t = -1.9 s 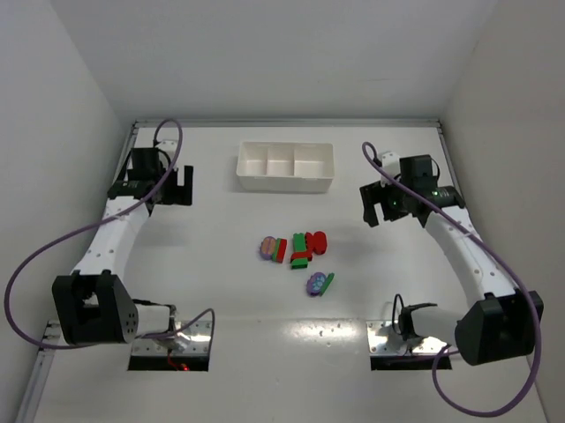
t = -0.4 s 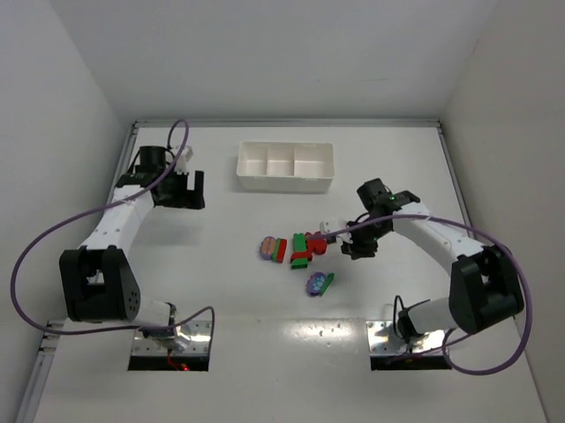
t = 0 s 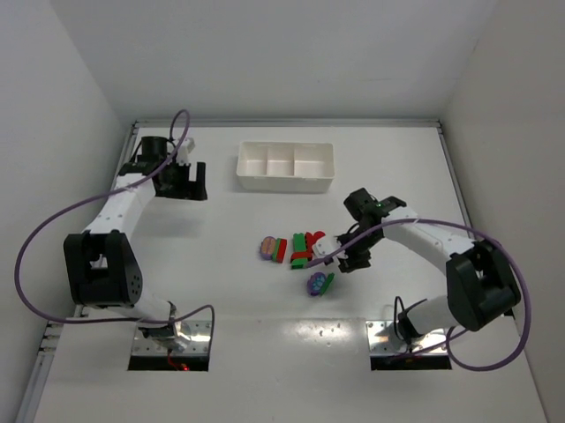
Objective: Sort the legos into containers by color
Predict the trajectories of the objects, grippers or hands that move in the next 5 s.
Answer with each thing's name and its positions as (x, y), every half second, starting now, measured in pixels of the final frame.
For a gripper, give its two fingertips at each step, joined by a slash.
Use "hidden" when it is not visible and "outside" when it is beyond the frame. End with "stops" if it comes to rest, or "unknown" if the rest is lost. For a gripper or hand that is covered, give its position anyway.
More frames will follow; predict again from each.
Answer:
purple oval lego with blue flower: (315, 283) (315, 283) (315, 285) (305, 277) (293, 265) (292, 266) (292, 266) (292, 266) (292, 266) (292, 266) hidden
thin green lego plate: (327, 283) (327, 283) (326, 284) (318, 273) (299, 253) hidden hidden (312, 175) hidden (315, 176) (315, 176)
robot's left gripper: (179, 195)/(206, 197) (180, 194)/(207, 196) (180, 193)/(207, 196) (182, 194)/(209, 197) (222, 202)/(238, 207) (217, 187)/(238, 193) (190, 167)/(217, 171) (187, 166)/(215, 170) (206, 178)/(231, 186) (267, 235)/(287, 253) (277, 254)/(296, 270)
robot's right gripper: (347, 272)/(339, 258) (338, 281)/(329, 269) (334, 285)/(325, 276) (329, 281)/(326, 278) (309, 229)/(308, 226) (295, 170)/(296, 167) (306, 158)/(309, 157) (312, 170)/(329, 164) (313, 187)/(326, 167) (333, 205)/(351, 190) (348, 203)/(369, 189)

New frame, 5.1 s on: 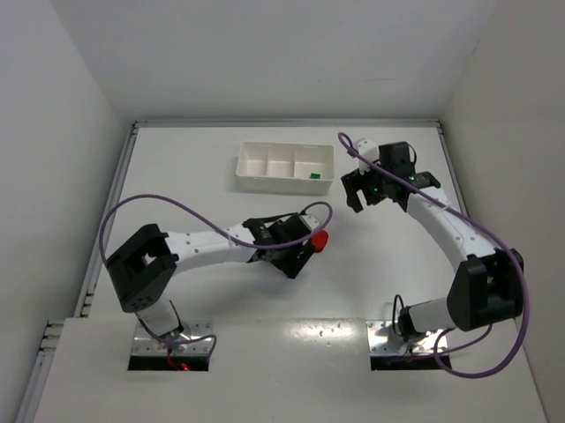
purple oval lego with blue flower: hidden (292, 266) hidden hidden hidden hidden hidden (248, 150) (255, 162) (258, 168) (258, 168)
red rounded lego piece: (316, 240) (316, 240) (316, 240) (318, 238) (325, 234) stops
robot's left gripper: (277, 255)/(296, 271) (281, 258)/(298, 272) (281, 270)/(295, 283) (285, 263)/(300, 276) (289, 256)/(300, 266) (278, 198)/(291, 208) (265, 150)/(279, 154) (240, 146)/(254, 147) (242, 149)/(264, 152) (248, 199)/(256, 228) (262, 228)/(264, 258)
robot's right gripper: (349, 202)/(370, 189) (353, 203)/(375, 190) (355, 203)/(377, 191) (355, 205)/(378, 193) (353, 208)/(375, 197) (346, 209)/(365, 198) (338, 187)/(356, 178) (338, 188)/(356, 179) (337, 191)/(355, 183) (338, 203)/(354, 192) (338, 206)/(353, 195)

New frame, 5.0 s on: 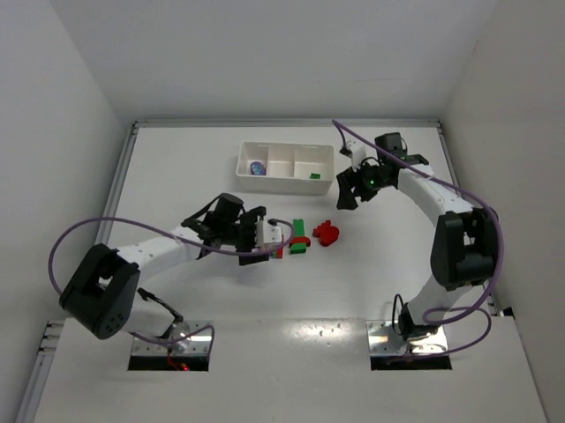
thin green lego plate: (275, 246) (275, 246) (275, 246) (276, 244) (276, 245) (278, 241) hidden hidden hidden hidden (308, 187)
red rectangular lego brick: (280, 246) (280, 246) (280, 246) (281, 244) (282, 245) (285, 235) (290, 216) (293, 212) hidden hidden (314, 188)
robot's left gripper: (264, 227)/(265, 257) (274, 219)/(272, 248) (270, 227)/(265, 255) (269, 228)/(266, 253) (272, 236)/(270, 254) (267, 227)/(270, 247) (274, 208)/(280, 230) (278, 205)/(284, 226) (280, 202)/(287, 223) (278, 202)/(286, 224) (254, 204)/(263, 224)
robot's right gripper: (338, 207)/(353, 195) (339, 208)/(354, 197) (339, 209)/(354, 198) (338, 209)/(353, 198) (338, 208)/(353, 198) (330, 203)/(344, 196) (299, 192)/(308, 190) (290, 210)/(297, 206) (287, 216)/(291, 214) (289, 215)/(292, 214) (310, 196)/(313, 194)

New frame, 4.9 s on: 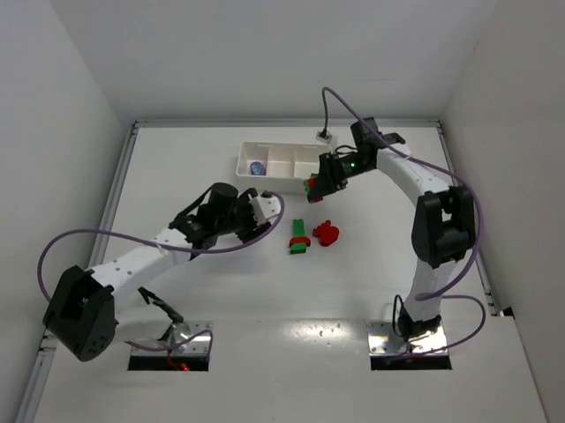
thin green lego plate: (307, 189) (312, 182) (314, 178) (308, 171) (300, 162) (296, 160) (295, 160) (293, 160) stops
red rectangular lego brick: (313, 189) (318, 182) (320, 178) (314, 171) (307, 162) (303, 159) (301, 159) (299, 160) stops
robot's left gripper: (257, 208)/(266, 229) (256, 131)/(271, 145) (249, 144)/(265, 155) (253, 141)/(272, 152) (290, 154)/(292, 159) (293, 152)/(292, 158) (294, 151)/(294, 156) (284, 156)/(287, 160) (282, 160)/(285, 165) (286, 157)/(287, 163) (288, 155)/(288, 161)
robot's right gripper: (308, 199)/(311, 197) (312, 191)/(316, 189) (315, 185)/(319, 182) (310, 179)/(314, 176) (300, 169)/(300, 167) (295, 168)/(295, 166) (294, 165)/(294, 164) (292, 168)/(292, 165) stops

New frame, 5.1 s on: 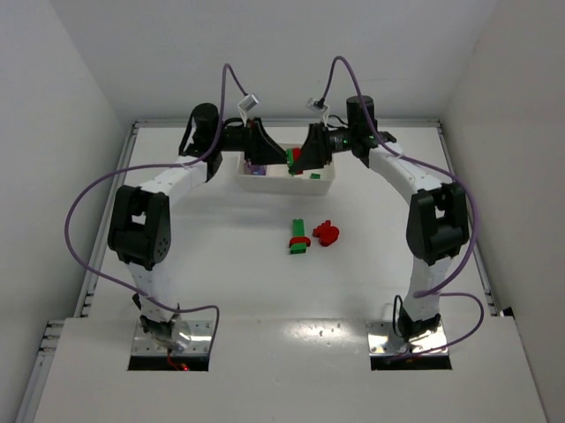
thin green lego plate: (290, 161) (288, 164) (287, 166) (288, 165) (288, 166) (289, 166) (289, 168) (289, 170) (289, 171) (288, 175) (283, 168)
red rectangular lego brick: (297, 161) (294, 164) (293, 165) (293, 164) (294, 165) (295, 165) (295, 167) (295, 167) (295, 167) (297, 168) (309, 159)
robot's left gripper: (288, 155)/(288, 160) (292, 153)/(291, 161) (292, 155)/(292, 157) (292, 156)/(292, 160) (292, 156)/(292, 160) (292, 157)/(292, 160) (292, 159)/(292, 161) (292, 160)/(292, 163) (292, 161)/(292, 163) (291, 161)/(291, 164) (282, 169)/(283, 171)
robot's right gripper: (289, 169)/(288, 167) (286, 172)/(285, 170) (286, 172)/(285, 170) (287, 171)/(286, 169) (287, 172)/(286, 170) (289, 172)/(287, 170) (289, 173)/(288, 169) (291, 171)/(291, 169) (292, 170)/(292, 169) (294, 170)/(293, 169) (316, 157)/(316, 155)

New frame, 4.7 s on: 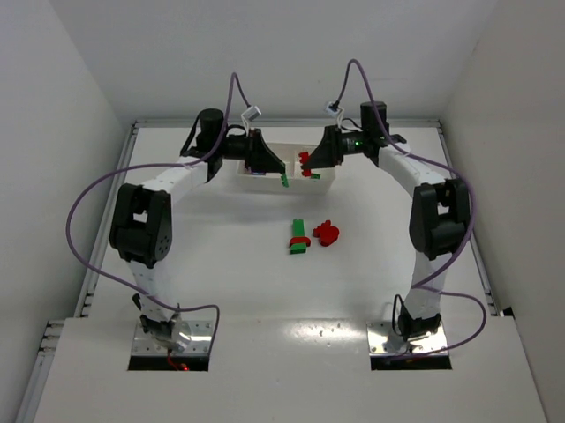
thin green lego plate: (284, 178) (282, 160) (270, 149) (262, 147) (274, 148) (297, 153) (305, 166) (302, 174) stops
red rectangular lego brick: (305, 164) (313, 155) (301, 149) (285, 162) (278, 175) stops
robot's left gripper: (285, 167)/(286, 169) (283, 149)/(285, 153) (267, 137)/(271, 140) (257, 134)/(262, 137) (262, 134)/(266, 138) (301, 144)/(306, 147) (307, 152)/(319, 160) (286, 138)/(303, 148) (249, 132)/(269, 142) (240, 133)/(260, 143) (237, 132)/(258, 142)
robot's right gripper: (303, 166)/(303, 165) (316, 158)/(318, 157) (295, 140)/(300, 138) (281, 158)/(287, 156) (282, 156)/(293, 152) (336, 139)/(360, 127) (351, 199)/(370, 185) (333, 236)/(346, 222) (318, 240)/(340, 226) stops

